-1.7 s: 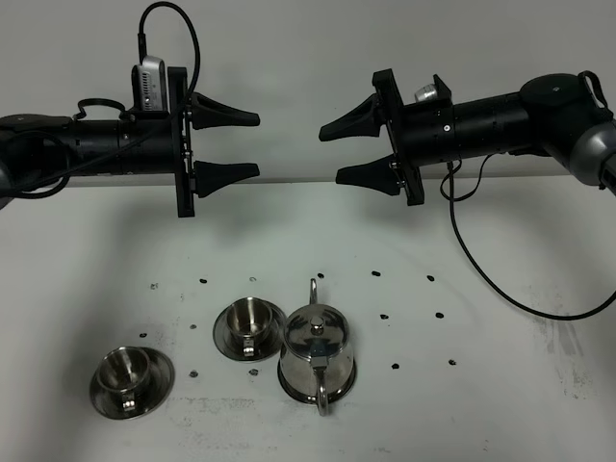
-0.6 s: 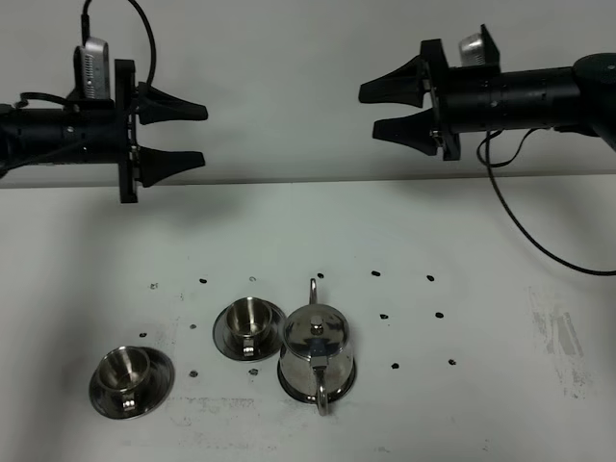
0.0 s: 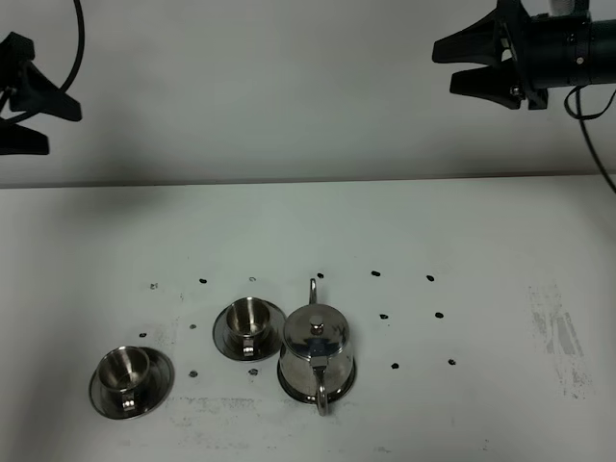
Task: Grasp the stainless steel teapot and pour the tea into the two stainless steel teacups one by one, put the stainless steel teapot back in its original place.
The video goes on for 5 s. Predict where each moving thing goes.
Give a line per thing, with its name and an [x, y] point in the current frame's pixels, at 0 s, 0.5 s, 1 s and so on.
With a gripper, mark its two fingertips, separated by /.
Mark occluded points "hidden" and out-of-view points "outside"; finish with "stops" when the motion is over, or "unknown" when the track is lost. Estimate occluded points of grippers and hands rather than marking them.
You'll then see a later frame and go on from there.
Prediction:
right gripper: [433, 53]/[450, 84] [513, 16]/[526, 27] outside outside outside outside outside outside outside [497, 40]/[472, 61] [478, 87]/[444, 108]

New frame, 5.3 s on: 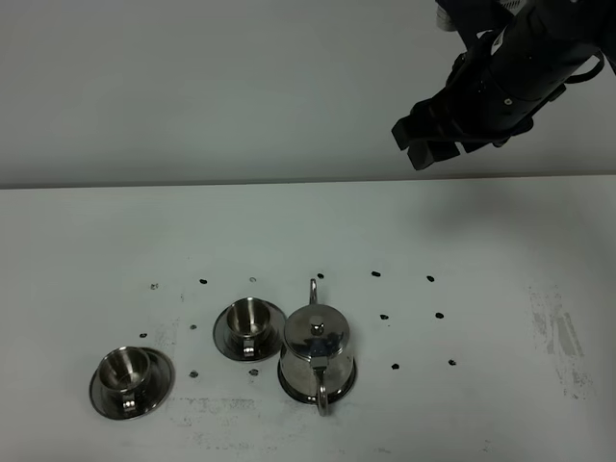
right gripper: [466, 144]/[418, 164] [483, 230]/[439, 253] [451, 300]/[407, 326] [427, 343]/[373, 365] [428, 365]/[354, 386] [403, 376]/[330, 399] [380, 382]/[308, 406] [388, 384]/[316, 407] [402, 386]/[328, 406] [415, 387]/[339, 404] [394, 378]/[317, 385]

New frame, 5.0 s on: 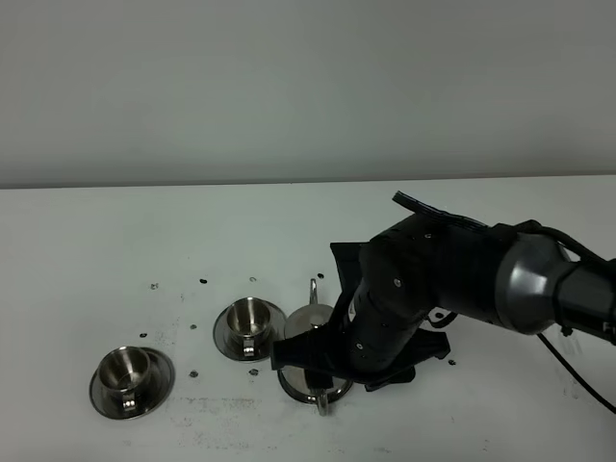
right gripper: [395, 377]/[319, 385] [384, 378]/[306, 380] [382, 377]/[303, 381] [379, 384]/[304, 393] [377, 381]/[303, 391] [381, 373]/[308, 387] [383, 372]/[311, 384] [376, 374]/[316, 386] [350, 377]/[330, 385] [347, 380]/[333, 386] [350, 382]/[336, 389]

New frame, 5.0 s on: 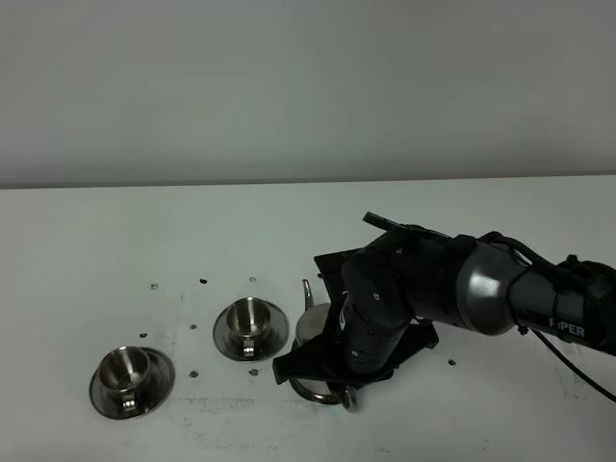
stainless steel teapot: [328, 348] [330, 348] [329, 331] [312, 326] [308, 330] [304, 335] [300, 336] [298, 332] [294, 319] [289, 325] [260, 330]
right gripper: [349, 382]/[336, 389] [353, 379]/[340, 386] [354, 362]/[342, 369] [346, 357]/[334, 366] [344, 359]/[333, 368] [342, 360]/[331, 370] [340, 358]/[329, 367] [338, 347]/[327, 357] [336, 333]/[325, 342] [330, 338]/[320, 348] [304, 344]/[294, 354]

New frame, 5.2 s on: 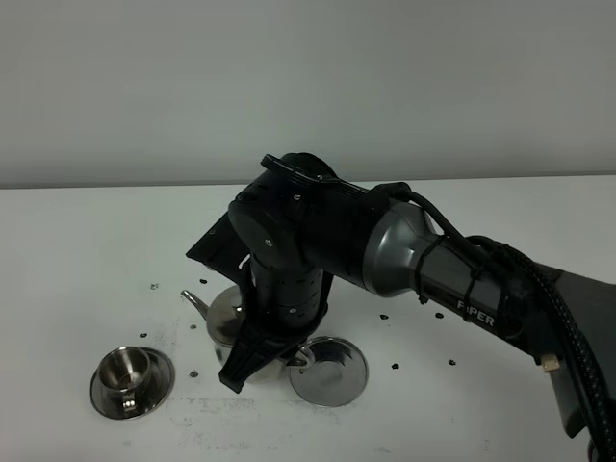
stainless steel teapot: [246, 332] [228, 330] [209, 328] [193, 328] [188, 337] [182, 347] [178, 355] [177, 361] [168, 348] [156, 324] [161, 327]
right gripper: [292, 346]/[281, 357] [275, 342]/[265, 353] [258, 338]/[248, 350] [243, 336]/[234, 348] [238, 344]/[229, 356] [232, 352]/[225, 364] [229, 359]/[222, 371] [228, 365]/[221, 377] [219, 350]/[212, 362] [208, 324]/[200, 337] [212, 327]/[205, 340]

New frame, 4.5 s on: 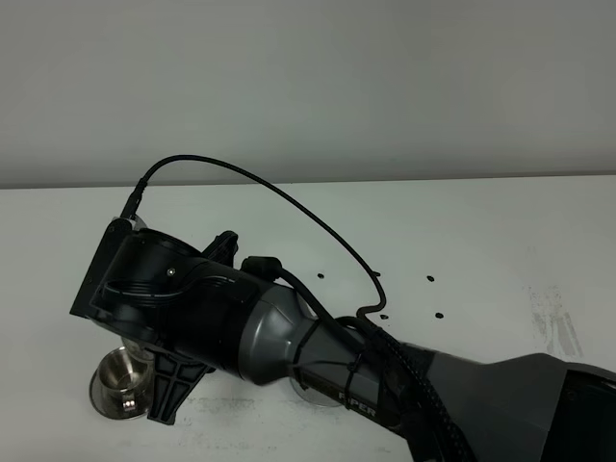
stainless steel teapot: [156, 323] [160, 327] [165, 331] [171, 337] [180, 346] [185, 353] [190, 361] [189, 362] [188, 361] [185, 358] [182, 355]
right gripper: [208, 324]/[200, 337] [212, 327]/[205, 340] [216, 329]/[210, 342] [222, 335]/[216, 348] [229, 345]/[225, 358] [234, 352]/[230, 366] [238, 361]/[235, 375] [237, 362]/[234, 375] [236, 359]/[232, 372] [233, 354]/[230, 368] [228, 349]/[226, 362]

